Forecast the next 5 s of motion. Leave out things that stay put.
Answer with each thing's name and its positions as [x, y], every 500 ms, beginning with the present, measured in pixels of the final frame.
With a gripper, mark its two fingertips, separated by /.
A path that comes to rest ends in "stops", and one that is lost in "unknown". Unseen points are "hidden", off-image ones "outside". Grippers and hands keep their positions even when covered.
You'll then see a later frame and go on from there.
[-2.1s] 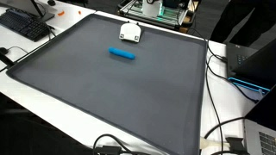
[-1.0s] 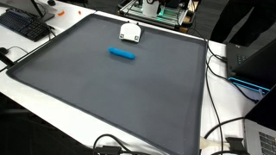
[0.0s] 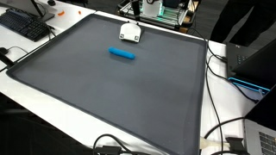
gripper: [134, 10]/[137, 21] [139, 15]/[137, 25] [137, 19]/[134, 28] [136, 22]/[134, 30] [133, 25]/[130, 33] [131, 27]/[128, 35] [131, 31]/[129, 36] [130, 34]/[130, 34] [127, 33]/[127, 34] [128, 29]/[128, 30] [133, 34]/[133, 34]

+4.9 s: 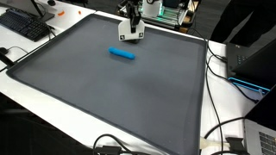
white dough scraper: [132, 30] [130, 37] [128, 44] [127, 49] [127, 52] [127, 54] [127, 55] [129, 55] [133, 54] stops
gripper: [133, 32]/[133, 33] [132, 43]/[133, 43] [130, 45]/[130, 45] [129, 47]/[130, 47] [129, 50]/[129, 51] [128, 52]/[129, 53] [129, 53]/[129, 53] [130, 52]/[130, 52] [133, 51]/[134, 51] [138, 51]/[138, 52] [135, 50]/[135, 50]

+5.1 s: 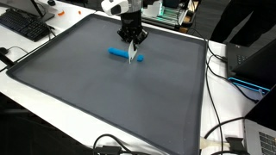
white dough scraper: [132, 52] [126, 49] [123, 49] [123, 50] [123, 51] [123, 52] [125, 52] [128, 52] [127, 51] [122, 49] [117, 47]
gripper: [134, 50]/[134, 50] [127, 48]/[128, 48] [124, 47]/[125, 47] [124, 48]/[125, 48] [125, 50]/[125, 50] [125, 51]/[126, 51] [127, 50]/[128, 50] [131, 50]/[131, 50] [130, 50]/[130, 50] [123, 47]/[124, 47] [118, 46]/[118, 46]

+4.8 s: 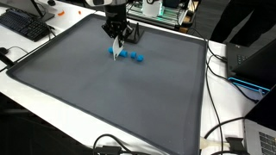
gripper: [119, 46]/[120, 47] [118, 46]/[119, 46] [119, 47]/[120, 47] [120, 48]/[121, 48] [121, 49]/[122, 49] [123, 49]/[124, 49] [124, 50]/[125, 50] [125, 50]/[126, 50] [124, 49]/[124, 49] [116, 45]/[117, 46] [114, 44]/[115, 45]

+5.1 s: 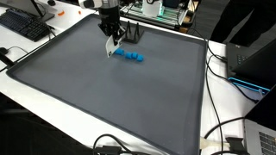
white dough scraper: [113, 45] [114, 47] [115, 48] [116, 48] [117, 48] [117, 48] [117, 47] [118, 42] [120, 32] [122, 21] [129, 20]
gripper: [115, 44]/[115, 45] [116, 46]/[117, 46] [117, 47]/[118, 47] [117, 47]/[118, 47] [118, 47]/[119, 48] [119, 48]/[120, 48] [119, 47]/[119, 48] [117, 44]/[118, 44] [115, 32]/[115, 32] [123, 22]/[123, 22] [132, 21]/[132, 21]

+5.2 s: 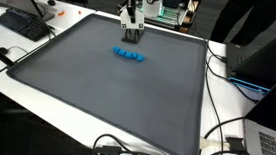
white dough scraper: [132, 20] [129, 26] [130, 31] [130, 32] stops
gripper: [133, 22]/[133, 23] [131, 28]/[130, 28] [131, 32]/[131, 33] [131, 34]/[131, 34] [131, 34]/[130, 34] [130, 35]/[130, 35] [130, 35]/[130, 35] [133, 31]/[130, 36] [132, 21]/[129, 30] [128, 13]/[128, 22] [124, 10]/[132, 18]

